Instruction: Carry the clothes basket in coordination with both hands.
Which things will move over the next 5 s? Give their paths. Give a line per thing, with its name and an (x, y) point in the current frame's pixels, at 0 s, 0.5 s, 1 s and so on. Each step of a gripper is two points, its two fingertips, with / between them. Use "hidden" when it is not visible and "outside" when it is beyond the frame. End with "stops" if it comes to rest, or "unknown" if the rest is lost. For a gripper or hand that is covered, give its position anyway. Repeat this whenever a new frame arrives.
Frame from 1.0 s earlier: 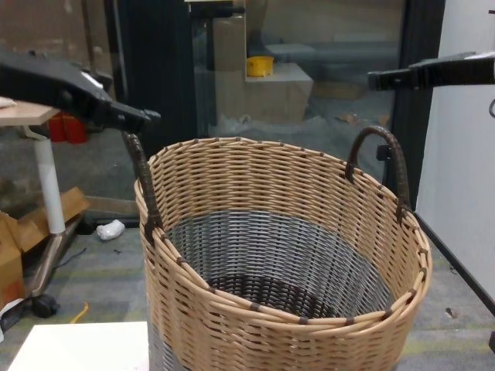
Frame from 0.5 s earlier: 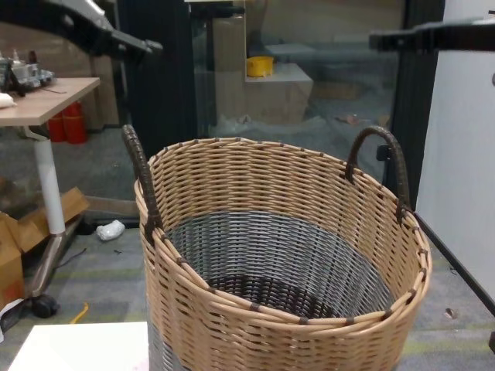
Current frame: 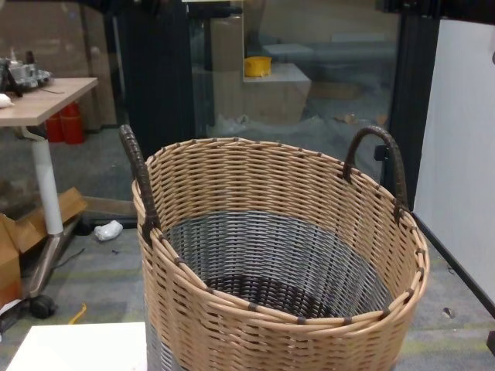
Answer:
robot's right gripper: (376, 0)/(425, 1) (374, 8)/(423, 8) (373, 11)/(422, 10) stops

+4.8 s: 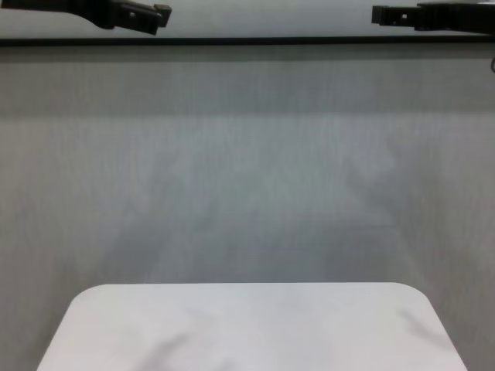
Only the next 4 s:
robot's left gripper: outside outside outside outside/(163, 25) (119, 70)/(165, 101) (136, 125)/(180, 154) (150, 134)/(192, 163) (148, 131)/(191, 160) (147, 129)/(190, 159)
robot's right gripper: (373, 12)/(422, 11) (373, 12)/(422, 11) (373, 12)/(422, 11) (361, 42)/(410, 39) (333, 124)/(381, 119) (333, 165)/(380, 159) stops

